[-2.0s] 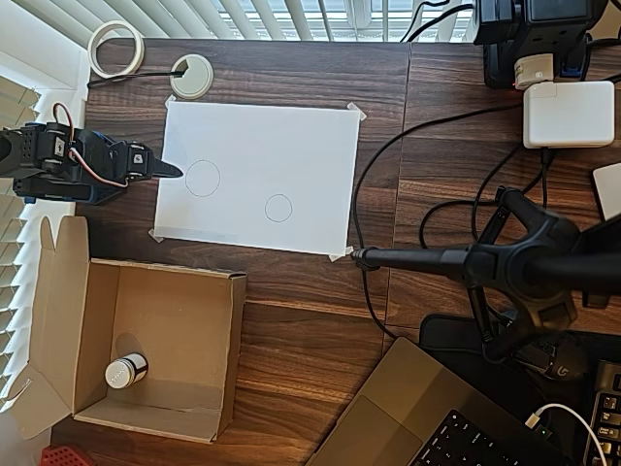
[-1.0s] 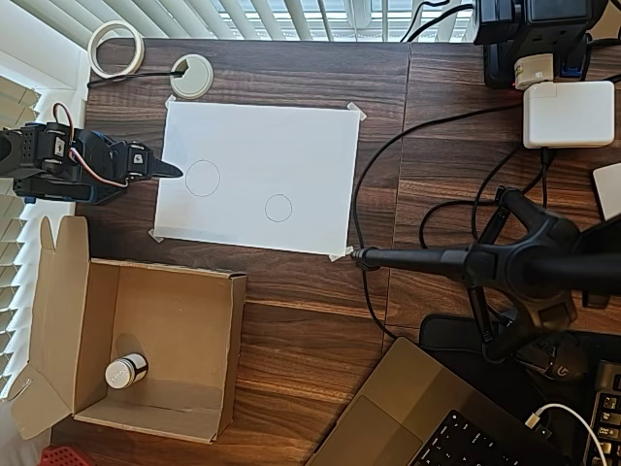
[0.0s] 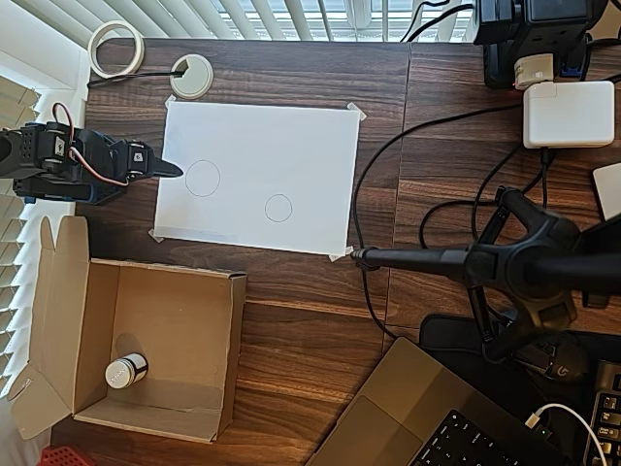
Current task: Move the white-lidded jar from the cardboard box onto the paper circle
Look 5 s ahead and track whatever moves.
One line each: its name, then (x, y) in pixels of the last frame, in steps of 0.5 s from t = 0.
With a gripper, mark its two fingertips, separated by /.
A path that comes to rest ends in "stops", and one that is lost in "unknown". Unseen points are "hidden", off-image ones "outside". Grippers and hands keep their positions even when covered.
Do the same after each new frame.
gripper: (182, 175)/(182, 175) (182, 175)/(182, 175) (188, 177)/(199, 168) (175, 194)/(186, 176) (135, 303)/(159, 291) (109, 391)/(138, 388) (111, 403)/(143, 396) (109, 403)/(145, 393) (117, 399)/(152, 387) (121, 391)/(155, 377) (122, 387)/(154, 372)

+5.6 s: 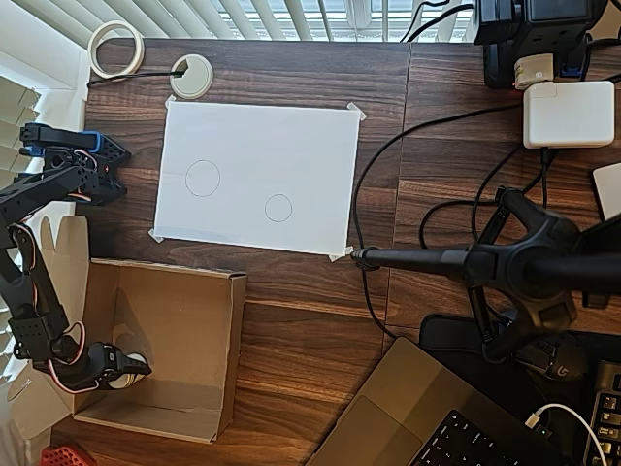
white-lidded jar: (126, 371) (125, 372) (130, 367) (136, 370) (165, 357) (226, 297) (260, 220) (265, 214) (275, 207) stops
gripper: (122, 387)/(147, 376) (119, 388)/(142, 377) (124, 383)/(146, 373) (130, 387)/(153, 376) (157, 392)/(180, 375) (249, 306)/(264, 279) (270, 234)/(275, 207) (283, 234)/(288, 207) (291, 222)/(294, 197) stops

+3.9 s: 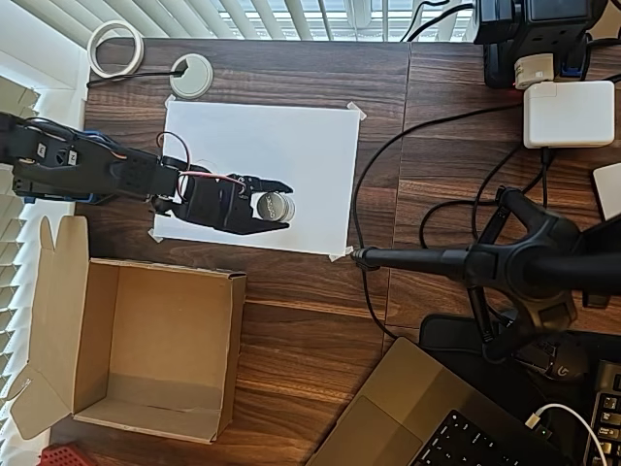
gripper: (290, 224)/(293, 199) (290, 221)/(292, 196) (288, 220)/(289, 196) (287, 220)/(289, 196) (288, 220)/(289, 193) (293, 221)/(297, 187) (260, 188)/(267, 149) (219, 173)/(224, 153) (198, 168)/(200, 167) (191, 171)/(191, 171) (190, 171)/(190, 171)

